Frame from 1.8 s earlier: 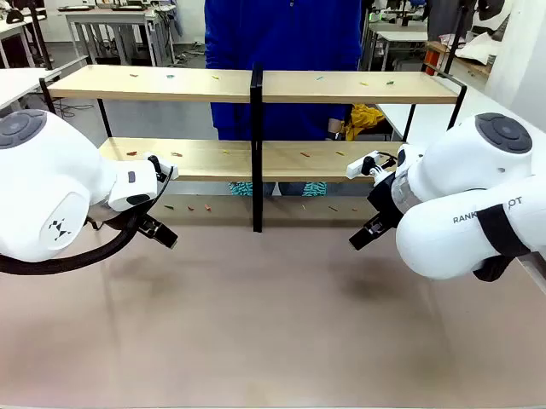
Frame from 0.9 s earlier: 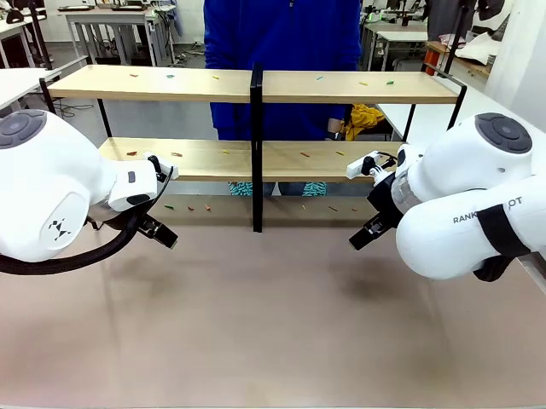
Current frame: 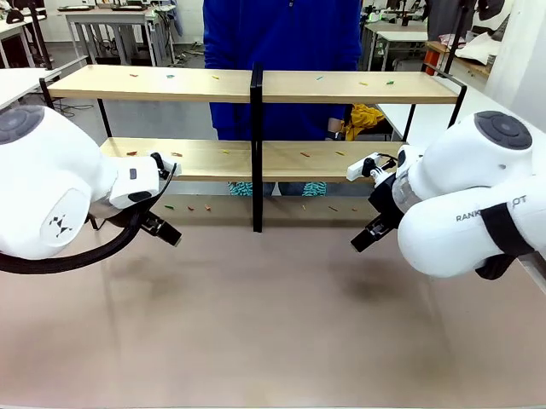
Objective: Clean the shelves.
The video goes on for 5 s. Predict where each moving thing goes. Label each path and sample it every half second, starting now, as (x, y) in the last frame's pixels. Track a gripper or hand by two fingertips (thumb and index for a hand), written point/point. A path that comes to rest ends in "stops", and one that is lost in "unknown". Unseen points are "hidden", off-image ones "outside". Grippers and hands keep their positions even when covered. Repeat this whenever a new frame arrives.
turquoise microfiber duster: (242, 177) (242, 177) (242, 177) (276, 158) (286, 32) hidden hidden hidden hidden (202, 9) (203, 12)
left gripper: (177, 243)/(175, 239) (156, 160)/(152, 158) outside outside (18, 67)/(14, 69) (30, 58)/(25, 62) (36, 45)/(32, 48) (65, 41)/(60, 44) (87, 46)/(82, 49) (105, 53)/(100, 55) (113, 59)/(108, 61)
right gripper: (355, 248)/(358, 245) (412, 179)/(416, 177) (474, 103)/(479, 104) (482, 97)/(486, 99) (452, 98)/(456, 100) (444, 96)/(448, 98) (435, 97)/(440, 99) (425, 99)/(429, 100) (420, 100)/(424, 101) (416, 101)/(420, 102) (408, 98)/(412, 99)
hand on the left: (244, 170)/(235, 176) (244, 170)/(235, 176) (243, 170)/(235, 176) (256, 136)/(247, 145) (290, 23)/(291, 28) outside outside (234, 0)/(220, 0) (236, 3)/(221, 4) (238, 7)/(221, 10) (239, 9)/(222, 13)

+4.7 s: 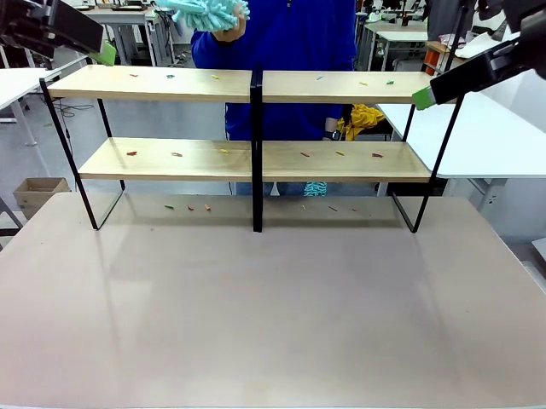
turquoise microfiber duster: (202, 9) (203, 14) (204, 19) (204, 21) (205, 20) (207, 19) (208, 18) (209, 17) (210, 19) (211, 22) (211, 24)
left gripper: (113, 56)/(108, 58) (113, 61)/(108, 62) (114, 65)/(109, 66) (115, 67)/(110, 68) (115, 67)/(110, 68) (115, 67)/(110, 68) (115, 67)/(110, 68) (115, 67)/(110, 68) (115, 67)/(110, 68) (115, 67)/(110, 68) (116, 65)/(101, 72)
right gripper: (415, 101)/(419, 102) (404, 95)/(408, 97) (393, 89)/(397, 91) (374, 92)/(378, 94) (358, 101)/(362, 102) (356, 100)/(367, 102) (354, 95)/(382, 101) (353, 89)/(397, 101) (352, 87)/(403, 101) stops

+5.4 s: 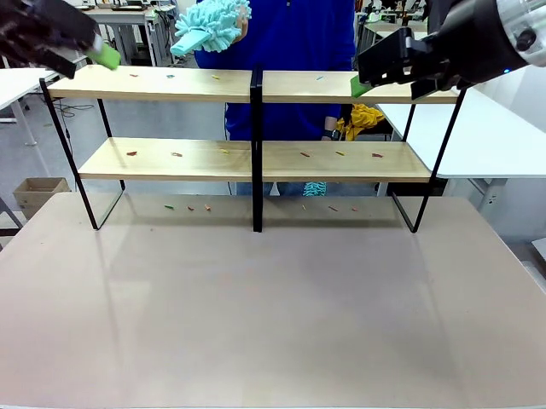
turquoise microfiber duster: (212, 25) (212, 24) (210, 23) (207, 22) (204, 20) (204, 18) (205, 15) (177, 12) (68, 13) hidden hidden
turquoise microfiber duster: (316, 177) (316, 177) (316, 177) (316, 177) (316, 177) (321, 178) (326, 179) (333, 181) (330, 189) (330, 194) (317, 190)
left gripper: (117, 61)/(89, 77) (101, 25)/(98, 64) (106, 3)/(116, 56) (142, 2)/(146, 56) (177, 2)/(177, 56) (180, 11)/(177, 47) (182, 21)/(177, 37) (145, 24)/(140, 31) (3, 30)/(0, 37) outside outside
hand on the left: (243, 11)/(229, 18) (243, 11)/(229, 17) (243, 10)/(228, 16) (242, 8)/(228, 15) (241, 7)/(227, 14) (246, 5)/(233, 10) (251, 3)/(239, 6) (268, 68)/(240, 69) (251, 186)/(242, 194) (242, 190)/(235, 198) (271, 184)/(264, 193)
hand on the right: (317, 165)/(322, 175) (317, 165)/(322, 175) (318, 165)/(323, 175) (318, 165)/(323, 175) (319, 165)/(324, 175) (324, 166)/(330, 176) (330, 167)/(335, 177) (337, 172)/(342, 181) (335, 182)/(340, 192) (334, 188)/(340, 196) (339, 182)/(341, 192)

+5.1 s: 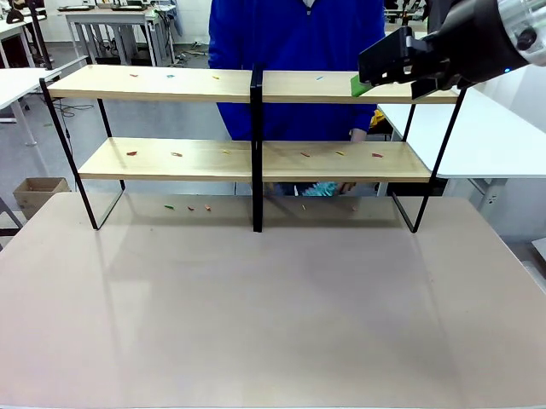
turquoise microfiber duster: hidden hidden (9, 38) (17, 169) (33, 200) (49, 231) (86, 239) (146, 217) (156, 209) (157, 190) (218, 180)
turquoise microfiber duster: (314, 189) (307, 157) (320, 31) (282, 32) (323, 44) (364, 55) (391, 60) (407, 57) (401, 37) (353, 73) (294, 158)
green paper scrap: hidden hidden hidden hidden hidden hidden hidden (428, 134) (413, 158) stops
light blue paper scrap: (319, 78) (319, 78) (319, 78) (319, 78) hidden hidden hidden hidden hidden (410, 210) (410, 210)
left gripper: outside outside outside outside outside outside outside (107, 227)/(102, 221) (85, 229)/(82, 223) (83, 213)/(79, 207) (162, 203)/(156, 201)
hand on the left: (276, 183)/(270, 192) (286, 136)/(280, 142) (297, 31)/(295, 43) (280, 17)/(273, 26) (320, 21)/(314, 30) (359, 24)/(355, 35) (382, 26)/(377, 37) (391, 26)/(382, 39) (372, 19)/(369, 33) (332, 58)/(330, 69) (287, 130)/(278, 138)
hand on the right: (340, 181)/(341, 192) (348, 173)/(350, 184) (358, 165)/(362, 176) (352, 164)/(355, 175) (354, 165)/(358, 175) (357, 165)/(361, 175) (360, 165)/(364, 176) (362, 166)/(366, 176) (365, 166)/(369, 176) (366, 166)/(370, 176) (359, 169)/(363, 179)

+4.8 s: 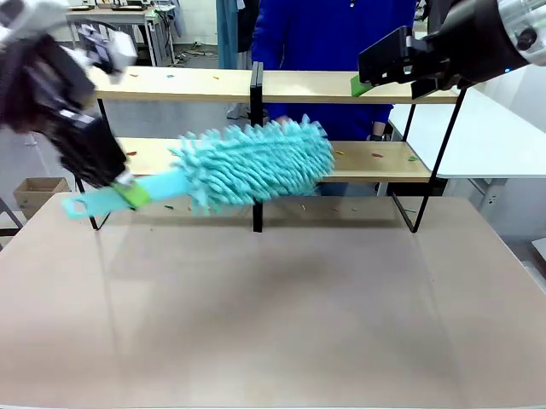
turquoise microfiber duster: (202, 179) (241, 181) (273, 180) (279, 166) (285, 160) (302, 160) (335, 164) (338, 164) (341, 158) (356, 162) (371, 166)
turquoise microfiber duster: (294, 158) hidden hidden hidden hidden hidden (237, 177) (159, 181) (128, 176) (179, 172) (225, 167)
dark green paper scrap: (169, 207) (169, 207) (169, 207) hidden hidden (169, 207) (169, 207) hidden hidden hidden (95, 204)
small red paper scrap: (190, 208) hidden hidden (190, 208) (190, 208) (190, 208) (190, 208) hidden (74, 215) stops
left gripper: (142, 203)/(136, 199) (192, 204)/(186, 204) (239, 205)/(232, 207) (269, 203)/(260, 204) (286, 196)/(277, 196) (307, 193)/(298, 192) (338, 195)/(329, 194) (339, 193)/(330, 193) (340, 188)/(333, 188) (344, 190)/(337, 191) (348, 193)/(341, 193)
hand on the left: (289, 124)/(282, 132) (283, 138)/(273, 146) (274, 153)/(264, 161) (259, 171)/(250, 179) (256, 155)/(247, 164) (253, 141)/(244, 149) (244, 141)/(236, 149) (188, 144)/(179, 151) (166, 139)/(158, 146) (204, 139)/(195, 146) (236, 138)/(228, 146)
hand on the right: (365, 166)/(369, 176) (350, 173)/(355, 183) (338, 180)/(344, 190) (337, 183)/(342, 193) (331, 171)/(336, 181) (331, 157)/(336, 168) (343, 148)/(347, 159) (340, 147)/(344, 158) (340, 147)/(344, 158) (340, 150)/(345, 161) (342, 154)/(346, 165)

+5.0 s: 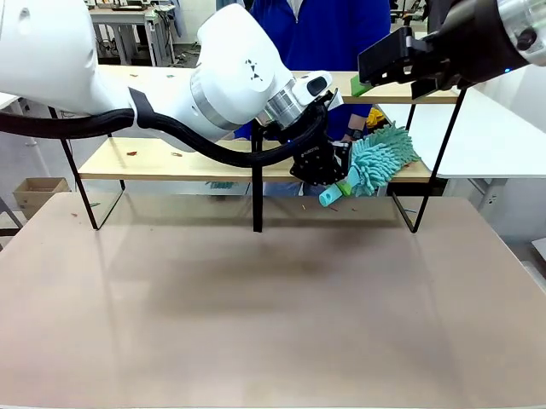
turquoise microfiber duster: (371, 166) (373, 176) (353, 184) (336, 192) (312, 200) (272, 215) (265, 235) (258, 256) (251, 276) (224, 341) (119, 362)
turquoise microfiber duster: (225, 167) (245, 173) (249, 176) (244, 180) (241, 179) (239, 160) (229, 149) (219, 138) (208, 127) (188, 122) (142, 122)
green paper scrap: (415, 158) (392, 228) stops
left gripper: (348, 193)/(341, 193) (341, 199)/(336, 197) (314, 204)/(310, 199) (292, 209)/(288, 205) (263, 219)/(259, 214) (212, 243)/(208, 237) (199, 262)/(195, 256) (186, 281)/(183, 274) (172, 300)/(170, 293) (121, 336)/(122, 327) (7, 335)/(15, 319)
hand on the left: (236, 138)/(228, 146) (254, 148)/(246, 155) (256, 152)/(247, 158) (251, 154)/(242, 161) (246, 151)/(237, 157) (244, 130)/(234, 134) (238, 115)/(228, 120) (231, 101)/(222, 106) (225, 86)/(216, 92) (213, 78)/(205, 84) (183, 82)/(174, 88)
hand on the right: (342, 154)/(346, 165) (348, 158)/(352, 170) (347, 164)/(352, 175) (344, 172)/(348, 182) (342, 176)/(346, 186) (346, 168)/(350, 179) (346, 166)/(350, 177) (346, 164)/(350, 175) (346, 162)/(350, 173) stops

